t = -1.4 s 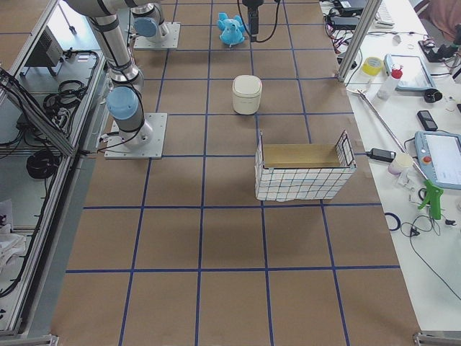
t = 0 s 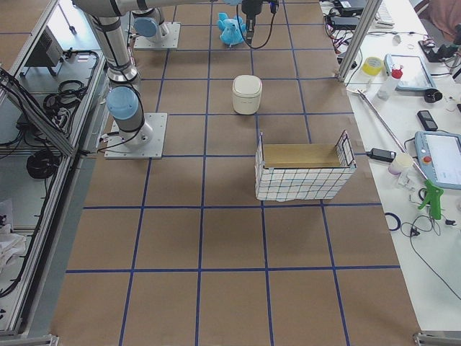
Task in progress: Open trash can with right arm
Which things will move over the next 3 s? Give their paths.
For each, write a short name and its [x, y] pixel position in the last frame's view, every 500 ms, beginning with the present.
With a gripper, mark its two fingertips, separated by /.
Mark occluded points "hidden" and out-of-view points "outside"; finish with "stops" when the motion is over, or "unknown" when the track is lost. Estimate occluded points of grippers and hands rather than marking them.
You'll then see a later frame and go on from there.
cream trash can lid: [247, 84] [247, 84] [247, 84] [247, 82] [248, 76] [248, 71] [248, 71]
black robot gripper: [249, 44]/[249, 43] [248, 60]/[248, 59] [248, 76]/[248, 75] [249, 79]/[249, 78] [252, 66]/[252, 64] [256, 52]/[256, 50] [256, 35]/[256, 34]

